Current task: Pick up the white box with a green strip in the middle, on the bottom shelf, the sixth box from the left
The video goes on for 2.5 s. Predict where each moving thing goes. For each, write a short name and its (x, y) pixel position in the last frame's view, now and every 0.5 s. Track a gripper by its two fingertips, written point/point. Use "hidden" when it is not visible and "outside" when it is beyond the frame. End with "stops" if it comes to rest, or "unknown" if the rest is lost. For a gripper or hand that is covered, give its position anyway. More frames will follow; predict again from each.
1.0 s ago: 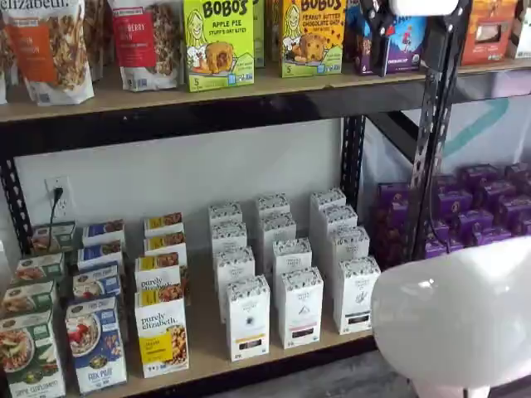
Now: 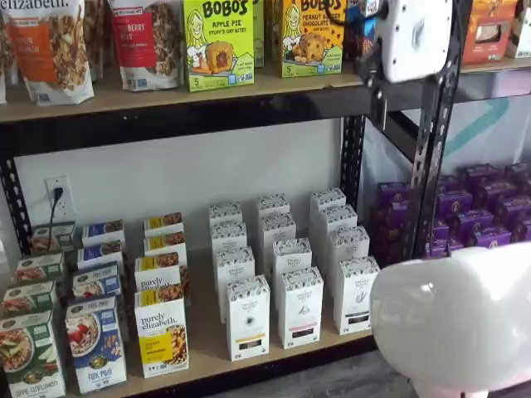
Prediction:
robot gripper: (383, 130)/(435, 123) (368, 192)/(415, 184) (358, 231)/(402, 224) (354, 254)/(394, 247) (342, 272)/(380, 265) (334, 283)/(371, 276)

